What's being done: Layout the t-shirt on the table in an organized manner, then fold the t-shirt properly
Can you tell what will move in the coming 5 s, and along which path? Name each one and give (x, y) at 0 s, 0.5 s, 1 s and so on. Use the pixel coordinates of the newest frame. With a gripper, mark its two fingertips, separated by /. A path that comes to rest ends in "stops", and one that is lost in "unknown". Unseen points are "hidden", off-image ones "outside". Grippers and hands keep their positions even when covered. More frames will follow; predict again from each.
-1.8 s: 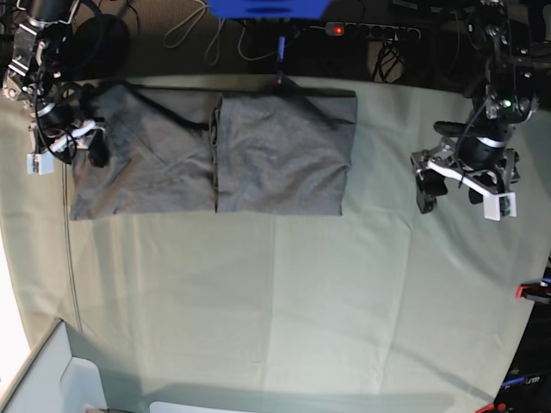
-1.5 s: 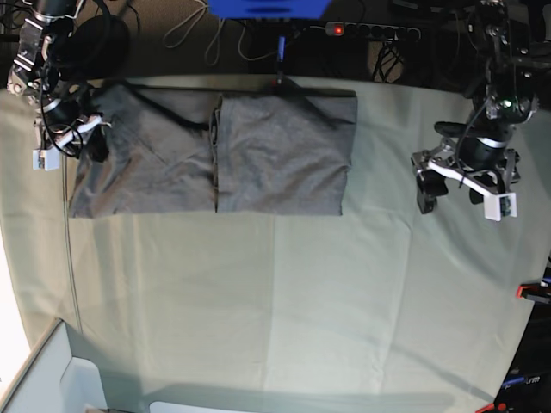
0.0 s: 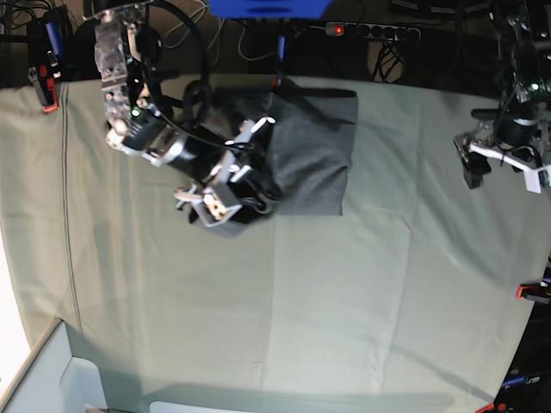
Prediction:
robot's left gripper: (513, 170)/(473, 184) (512, 165)/(472, 178) (511, 162)/(471, 175) (511, 162)/(471, 175) (512, 171)/(473, 184) (549, 175)/(512, 192) (523, 176)/(484, 189) (374, 178)/(325, 181) (363, 151)/(316, 153) (340, 148)/(318, 147) (307, 156)/(301, 154)
robot's right gripper: (276, 194)/(273, 197) (324, 188)/(321, 191) (341, 177)/(338, 180) (358, 172)/(338, 201) (274, 153)/(251, 178) (310, 97)/(292, 122) (331, 72)/(318, 101) (251, 133)/(227, 157) (222, 137)/(197, 158) (222, 137)/(197, 158) (214, 137)/(188, 158)

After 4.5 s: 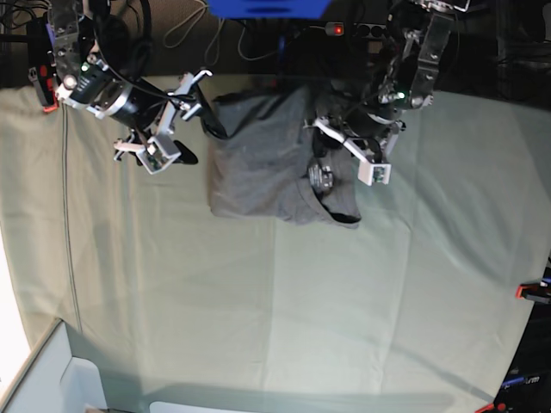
grey t-shirt: (282, 156) (274, 157) (260, 167) (257, 181) (231, 179) (220, 180) stops
robot's left gripper: (340, 148)/(318, 147) (307, 156)/(301, 154) (304, 175)/(299, 171) (290, 206)/(287, 200) (228, 206)/(229, 200) (222, 210)/(224, 204) (204, 249)/(219, 216) (280, 297)/(272, 260) (395, 235)/(364, 213) (467, 174)/(435, 161) (477, 167)/(445, 154)
robot's right gripper: (222, 137)/(197, 158) (214, 137)/(188, 158) (167, 158)/(141, 174) (166, 163)/(139, 179) (165, 172)/(138, 188) (166, 177)/(139, 193) (163, 175)/(136, 191) (184, 164)/(157, 181) (266, 139)/(250, 154) (264, 126)/(249, 138) (279, 135)/(265, 145)

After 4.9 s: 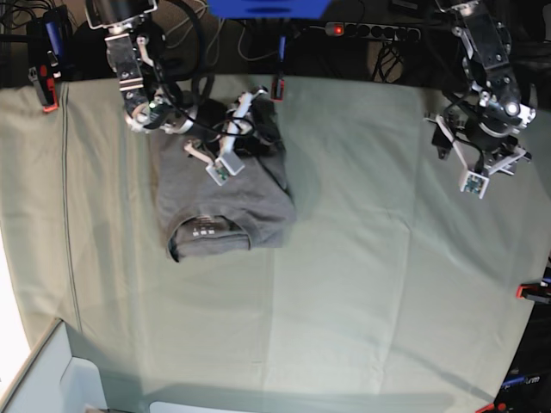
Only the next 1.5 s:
robot's left gripper: (479, 168)/(446, 155) (469, 164)/(436, 152) (438, 95)/(438, 95) (363, 28)/(363, 28)
robot's right gripper: (274, 136)/(261, 146) (262, 143)/(247, 157) (137, 109)/(136, 110) (166, 26)/(165, 27)

